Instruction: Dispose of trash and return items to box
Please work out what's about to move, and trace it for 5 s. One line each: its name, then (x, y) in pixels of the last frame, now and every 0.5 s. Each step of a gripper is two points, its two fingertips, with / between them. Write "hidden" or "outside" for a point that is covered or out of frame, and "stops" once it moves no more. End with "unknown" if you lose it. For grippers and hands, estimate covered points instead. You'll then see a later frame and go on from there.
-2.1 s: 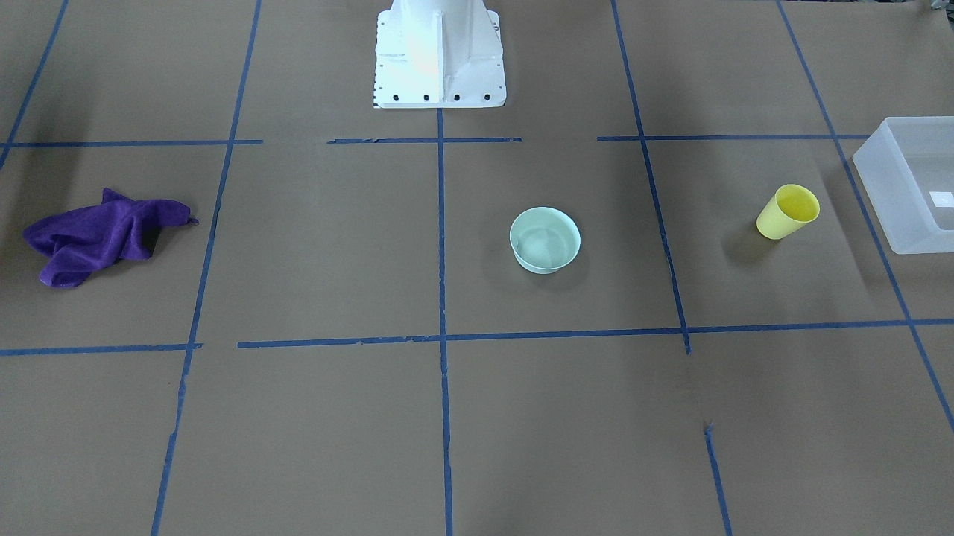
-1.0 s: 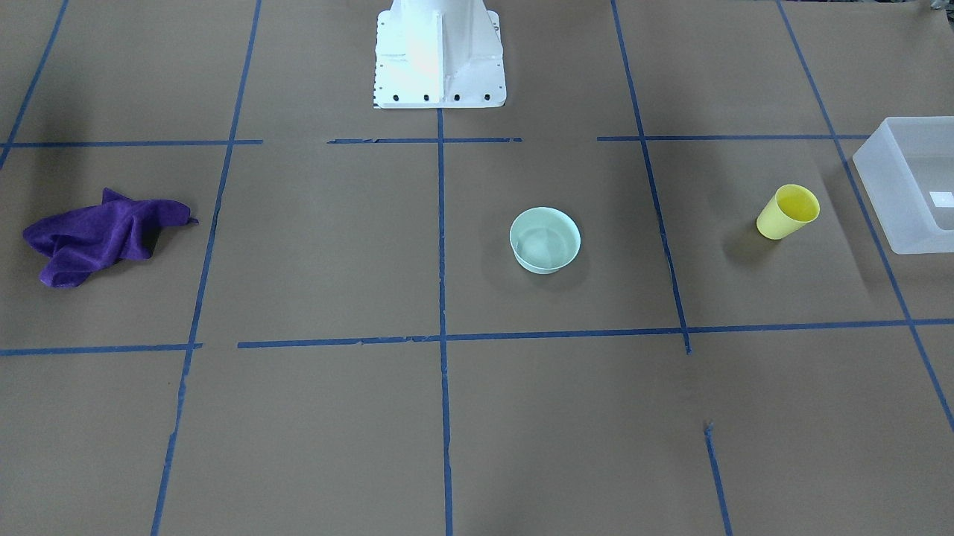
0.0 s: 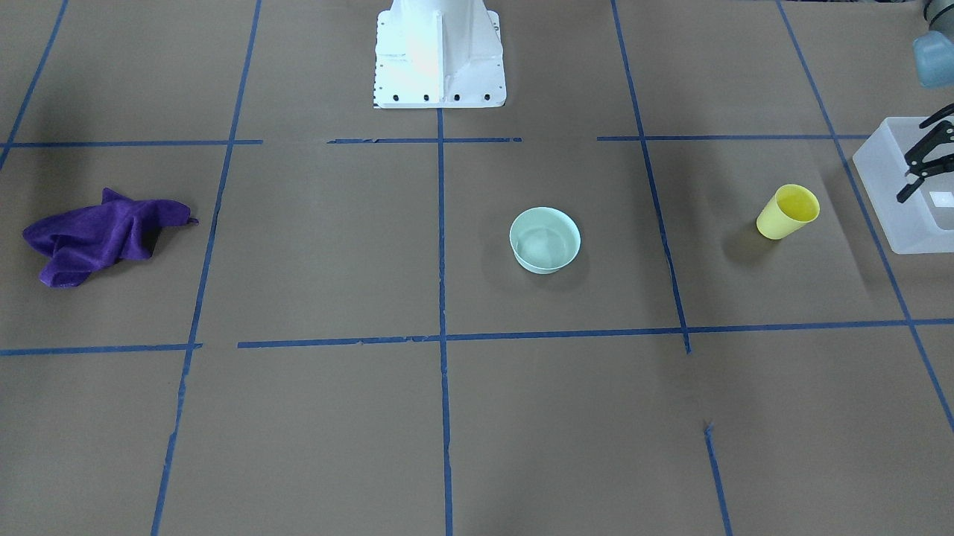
yellow cup: (787, 211) (787, 211) (785, 212) (783, 213) (780, 214) (831, 194) (893, 177) (951, 178) (945, 182) (939, 187) (933, 192)
robot's left gripper: outside/(904, 203) (898, 237)/(842, 219) (861, 228)/(827, 220) (837, 224)/(806, 215) (805, 220)/(804, 219) (822, 194)/(820, 193) (938, 180)/(936, 179) outside outside outside outside

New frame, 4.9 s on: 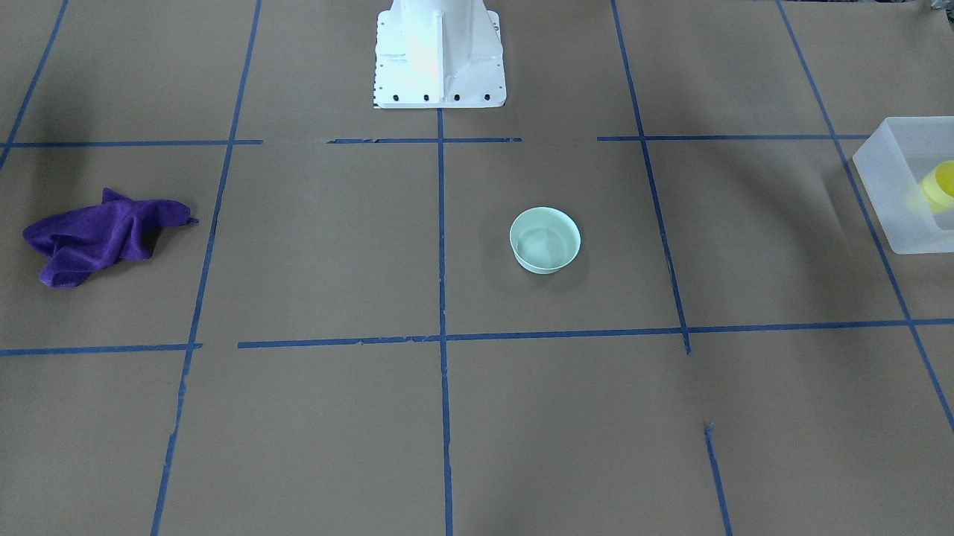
yellow cup: (933, 191) (930, 199) (926, 207) stops
purple cloth: (101, 237) (101, 237) (101, 237) (101, 237) (101, 237) (101, 237) (91, 236) (82, 235) hidden hidden hidden
robot's left gripper: outside outside/(948, 196) outside/(945, 191) outside/(952, 188) outside stops
robot's right gripper: outside outside outside outside (114, 207)/(54, 218) (161, 210)/(114, 212) (147, 210)/(134, 211) (91, 213)/(90, 213) outside outside outside

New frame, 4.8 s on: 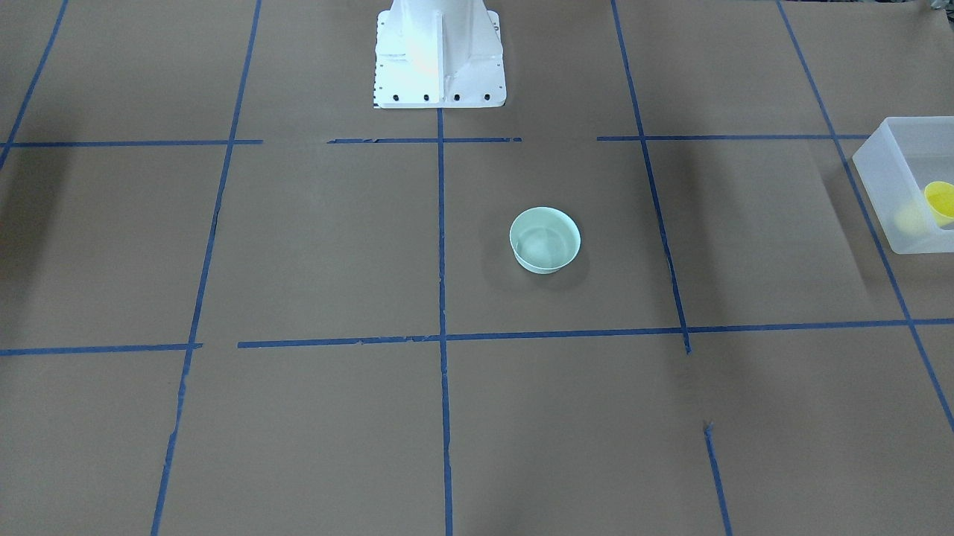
pale green bowl: (544, 240) (544, 240) (544, 240) (544, 240) (544, 240) (544, 240) (544, 240) (546, 238) (560, 226) hidden hidden
robot's left gripper: outside outside outside/(944, 203) (870, 221)/(817, 203) (712, 210)/(684, 205) (609, 219)/(583, 222) (592, 234)/(567, 239) (574, 234)/(571, 235) (599, 225)/(598, 225) (745, 212)/(743, 212) outside

